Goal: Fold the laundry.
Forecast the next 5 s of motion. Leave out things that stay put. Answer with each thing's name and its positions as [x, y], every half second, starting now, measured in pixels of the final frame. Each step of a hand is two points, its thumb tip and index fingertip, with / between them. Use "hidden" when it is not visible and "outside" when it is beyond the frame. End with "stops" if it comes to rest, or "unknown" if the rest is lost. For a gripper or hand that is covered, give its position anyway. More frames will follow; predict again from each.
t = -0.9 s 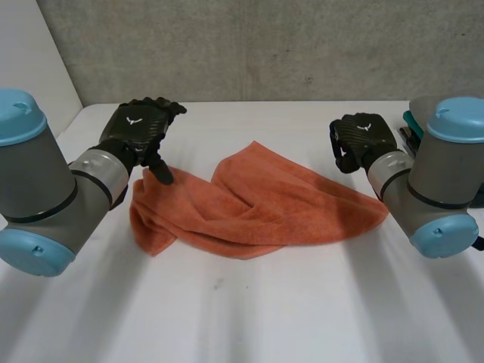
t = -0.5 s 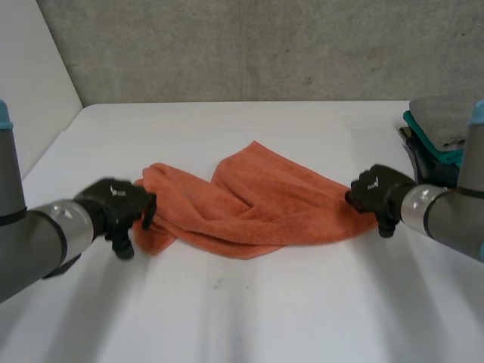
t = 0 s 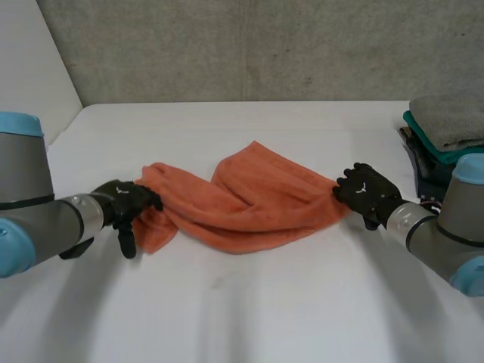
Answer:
orange towel: [239, 203] [234, 194] [238, 186] [268, 172] [251, 204] [248, 211] [249, 209] [248, 211] [248, 211] [248, 211] [255, 202]
left black-gloved robot hand: [129, 254]/[160, 207] [136, 225]/[160, 181] [135, 193]/[150, 175] [119, 122]/[125, 113] [130, 166]/[144, 124] [139, 261]/[165, 216] [146, 262]/[169, 226] [144, 230]/[163, 208] [141, 269]/[171, 231] [150, 273]/[176, 235] [147, 244]/[166, 220]
right black-gloved robot hand: [371, 226]/[337, 194] [350, 195]/[327, 166] [371, 176]/[361, 160] [411, 116]/[403, 101] [382, 137]/[376, 123] [378, 161]/[372, 145] [378, 175]/[372, 156] [380, 177]/[374, 158] [382, 194]/[372, 170] [382, 196]/[370, 173] [380, 199]/[368, 178]

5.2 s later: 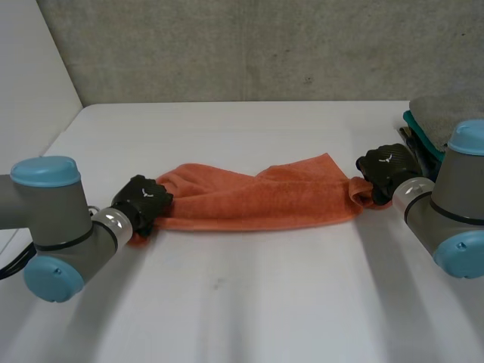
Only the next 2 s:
orange towel: [257, 199] [245, 142] [231, 119] [242, 147] [245, 61]
left black-gloved robot hand: [145, 233]/[163, 213] [115, 106]/[124, 92] [86, 112]/[93, 98] [92, 233]/[105, 217] outside
right black-gloved robot hand: [379, 200]/[367, 179] [378, 106]/[373, 87] [393, 105]/[384, 82] [411, 203]/[390, 179] outside

